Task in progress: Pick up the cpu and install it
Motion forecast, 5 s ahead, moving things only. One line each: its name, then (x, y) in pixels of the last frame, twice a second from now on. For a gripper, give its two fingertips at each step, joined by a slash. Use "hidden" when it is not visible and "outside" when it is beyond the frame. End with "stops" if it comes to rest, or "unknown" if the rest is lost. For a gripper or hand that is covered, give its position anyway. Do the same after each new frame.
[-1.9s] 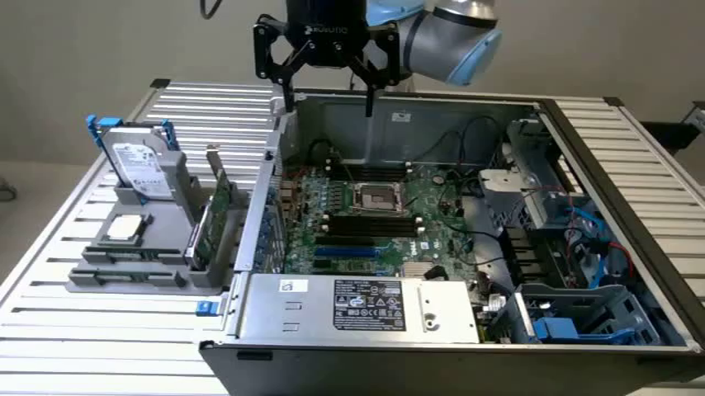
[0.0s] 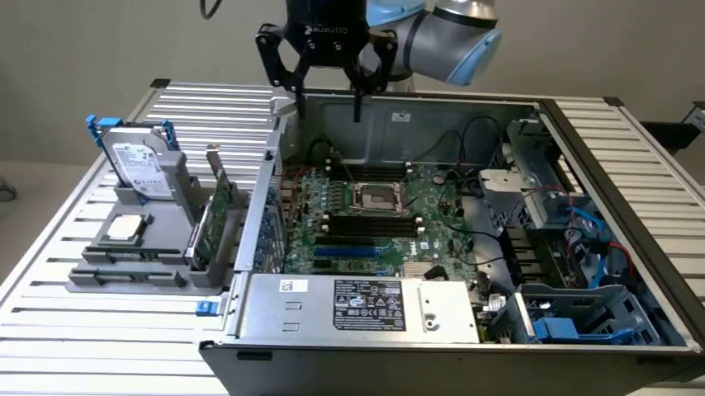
gripper: (357, 118)/(304, 115) (350, 120)/(311, 118) (340, 121)/(320, 120) (331, 121)/(329, 121) (318, 120)/(317, 120) (299, 118)/(298, 118) (279, 117)/(279, 117) (262, 116)/(261, 116) (245, 113)/(244, 113) (228, 113)/(227, 113) (210, 113)/(209, 113)

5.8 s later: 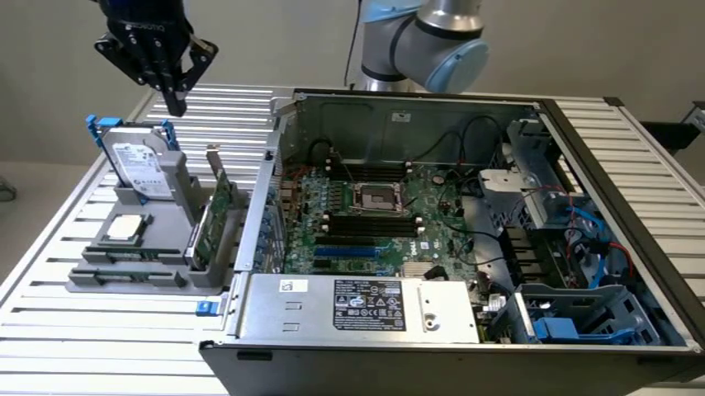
gripper: (181, 113)/(181, 113) (164, 113)/(163, 113) (146, 114)/(146, 114) (130, 117)/(129, 116) (120, 120)/(119, 120) (115, 123)/(115, 123) (107, 126)/(107, 126) (94, 130)/(93, 129) (83, 132)/(83, 132) stops

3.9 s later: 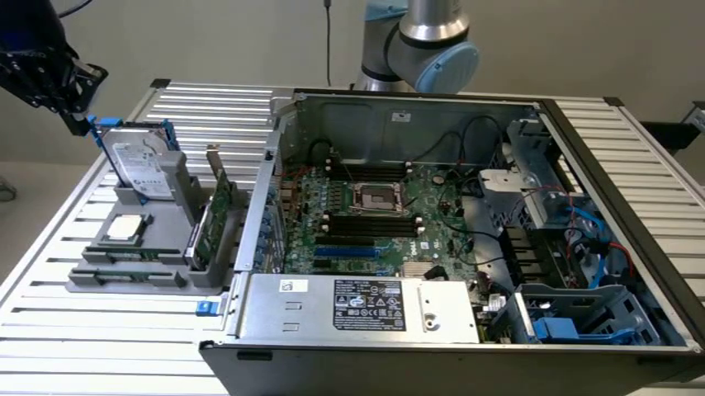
gripper: (84, 132)/(83, 132) (83, 132)/(83, 132) (83, 132)/(83, 132) (83, 132)/(83, 132) (88, 132)/(78, 132) (96, 133)/(69, 130) (101, 138)/(62, 134) (98, 151)/(59, 147) (102, 158)/(58, 154) (106, 163)/(62, 159) (110, 168)/(67, 164)

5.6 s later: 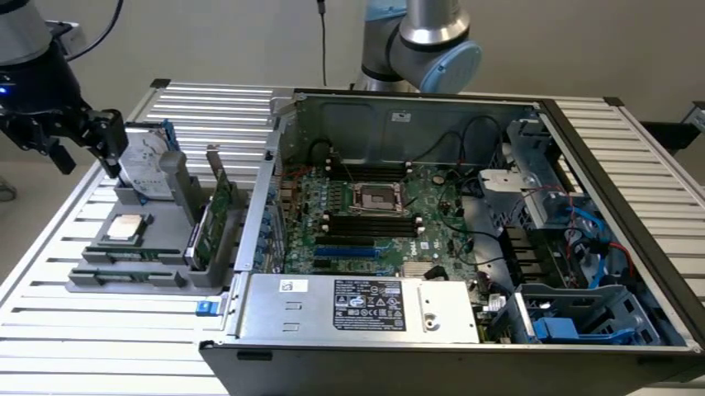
gripper: (114, 174)/(72, 170) (118, 179)/(76, 175) (121, 183)/(79, 180) (124, 188)/(83, 185) (127, 192)/(86, 189) (130, 196)/(89, 194) (132, 201)/(92, 199) (134, 205)/(94, 203) (136, 209)/(97, 208) (138, 213)/(99, 212) (140, 218)/(102, 216)

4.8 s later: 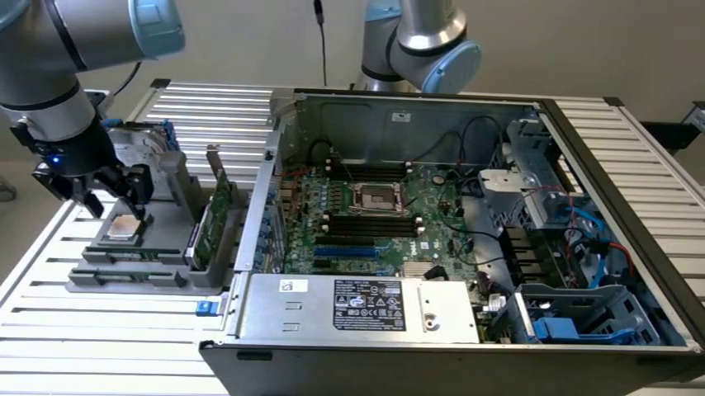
gripper: (139, 216)/(101, 214) (141, 220)/(103, 219) (143, 225)/(105, 223) (143, 228)/(105, 227) (145, 228)/(107, 227) stops

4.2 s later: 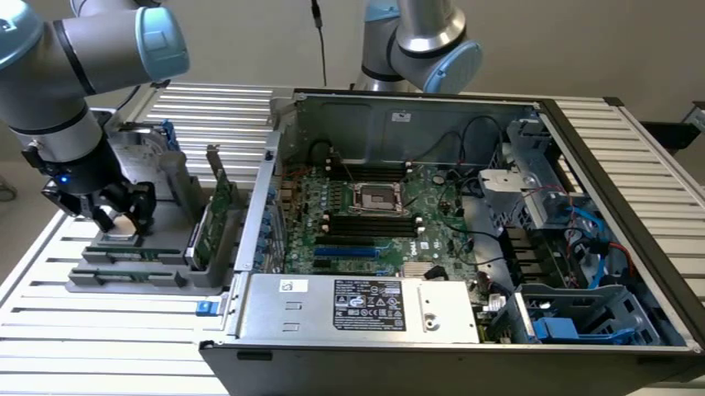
square silver CPU: (125, 227) (125, 226) (125, 226) (125, 226) (123, 223) (119, 217) (113, 207) (110, 197) (109, 186) (108, 176) (106, 165)
gripper: (143, 230)/(107, 228) (140, 230)/(111, 229) (141, 230)/(111, 229) (141, 229)/(111, 228) (140, 227)/(110, 226) (137, 222)/(107, 221) (132, 213)/(101, 212) (127, 203)/(95, 202) (124, 193)/(91, 191) (125, 182)/(90, 180) (127, 170)/(92, 168)

